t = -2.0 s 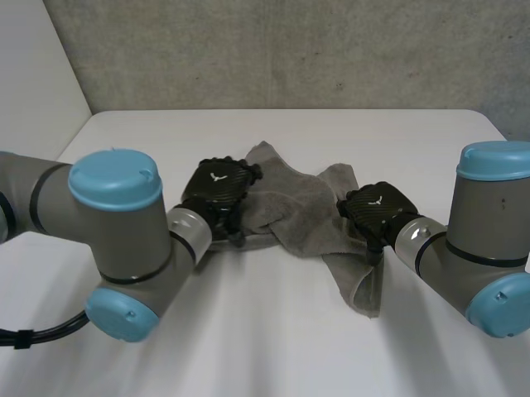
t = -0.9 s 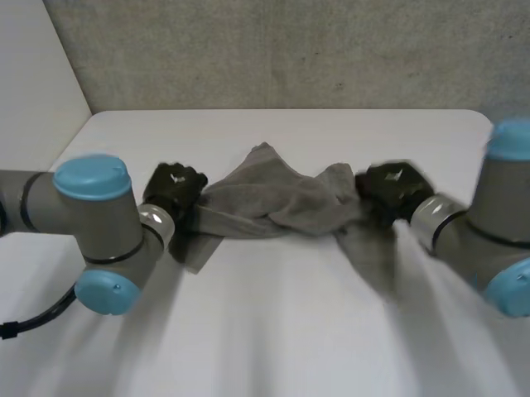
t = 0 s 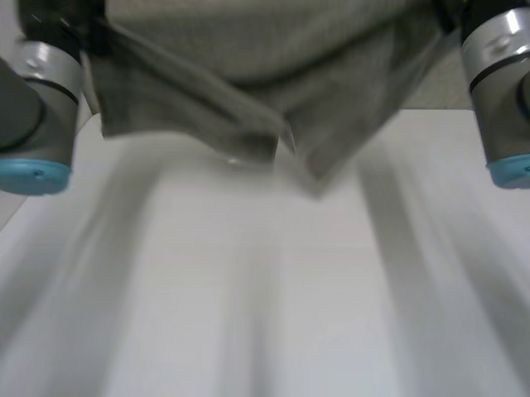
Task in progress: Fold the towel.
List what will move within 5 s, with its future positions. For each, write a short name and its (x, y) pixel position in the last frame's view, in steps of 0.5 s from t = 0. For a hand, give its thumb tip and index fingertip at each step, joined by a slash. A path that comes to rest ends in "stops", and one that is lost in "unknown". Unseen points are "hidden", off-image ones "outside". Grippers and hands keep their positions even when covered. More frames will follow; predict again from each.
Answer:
gray towel: (272, 74) (275, 163) (269, 194) (257, 187) (259, 133) (267, 181) (277, 199) (278, 203) (279, 208) stops
left gloved robot hand: (101, 50)/(101, 21) (135, 169)/(142, 145) (147, 191)/(155, 167) (143, 149)/(147, 121) (146, 145)/(154, 123) (155, 216)/(167, 193) (152, 234)/(164, 211) (148, 235)/(160, 211) (147, 236)/(161, 208) (151, 212)/(161, 177) (171, 212)/(185, 181)
right gloved robot hand: (449, 29)/(435, 0) (405, 152)/(384, 126) (386, 176)/(364, 151) (383, 134)/(363, 108) (378, 138)/(355, 107) (375, 215)/(353, 190) (402, 225)/(380, 197) (406, 232)/(380, 199) (408, 243)/(373, 197) (398, 253)/(367, 200) (408, 263)/(382, 223)

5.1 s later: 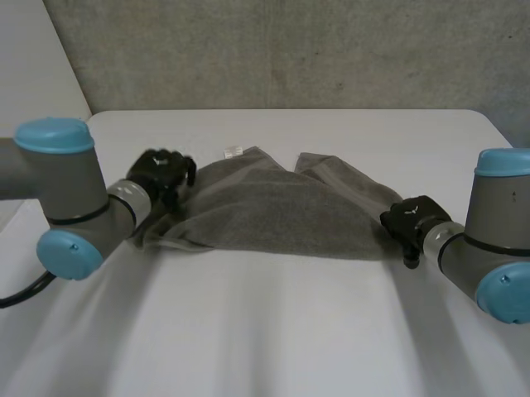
gray towel: (277, 211) (277, 215) (271, 224) (245, 260) (229, 266) (229, 266) (231, 239) (234, 220) (259, 81) (268, 191) (274, 195)
left gloved robot hand: (176, 213)/(191, 184) (168, 261)/(186, 227) (151, 264)/(171, 237) (153, 315)/(185, 278) (212, 221)/(237, 180) (235, 237)/(260, 209) (182, 178)/(205, 150) (162, 228)/(181, 206) outside (172, 240)/(191, 215) (172, 240)/(192, 211)
right gloved robot hand: (412, 265)/(386, 229) (410, 265)/(383, 236) (411, 264)/(384, 236) (417, 266)/(385, 237) (415, 270)/(382, 241) (414, 273)/(382, 244) (405, 225)/(375, 202) (378, 255)/(346, 236) outside (362, 251)/(333, 231) (378, 250)/(350, 227)

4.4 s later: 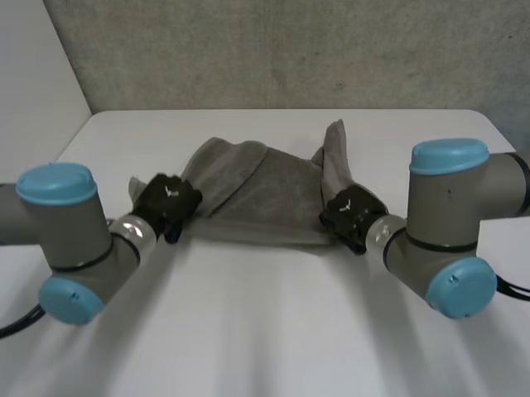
gray towel: (267, 190) (273, 194) (279, 197) (286, 201) (280, 203) (275, 204) (271, 205) (271, 204) (270, 203) (271, 200) (269, 187)
left gloved robot hand: (171, 241)/(190, 216) (172, 240)/(192, 212) (173, 239)/(193, 208) (173, 238)/(195, 203) (154, 232)/(171, 202) (134, 226)/(148, 200) (122, 222)/(133, 198) (119, 220)/(131, 197) (118, 220)/(130, 197) (118, 218)/(130, 194) (107, 195)/(120, 170)
right gloved robot hand: (359, 251)/(330, 232) (375, 250)/(347, 228) (390, 249)/(364, 224) (406, 248)/(382, 220) (397, 256)/(373, 227) (389, 263)/(365, 235) (388, 264)/(363, 235) (396, 254)/(373, 224) (403, 244)/(382, 213) (406, 236)/(387, 201) (422, 206)/(409, 174)

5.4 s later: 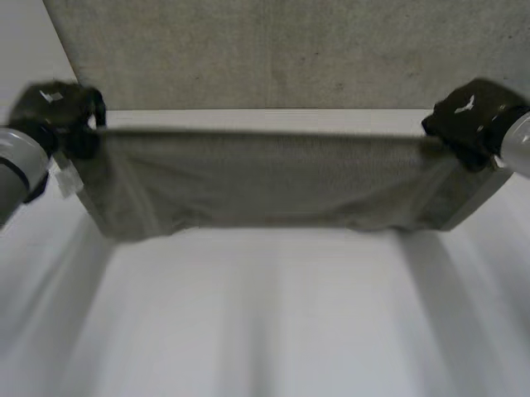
gray towel: (273, 180) (258, 65) (263, 175) (277, 215) (282, 223) (282, 223) (282, 223) (282, 223) (291, 221) (328, 222) (310, 231)
left gloved robot hand: (84, 156)/(101, 127) (73, 25)/(85, 0) (118, 199)/(129, 176) (66, 210)/(85, 174) (128, 198)/(140, 170) (159, 202)/(174, 158) (154, 215)/(166, 142) (154, 248)/(171, 170) (152, 241)/(167, 162) (151, 222)/(163, 137) (159, 227)/(173, 141)
right gloved robot hand: (475, 168)/(434, 136) (468, 7)/(447, 0) (417, 203)/(391, 176) (482, 228)/(436, 187) (426, 214)/(397, 187) (412, 202)/(391, 170) (433, 239)/(404, 183) (435, 273)/(409, 217) (433, 248)/(412, 217) (376, 193)/(349, 154) (323, 224)/(287, 173)

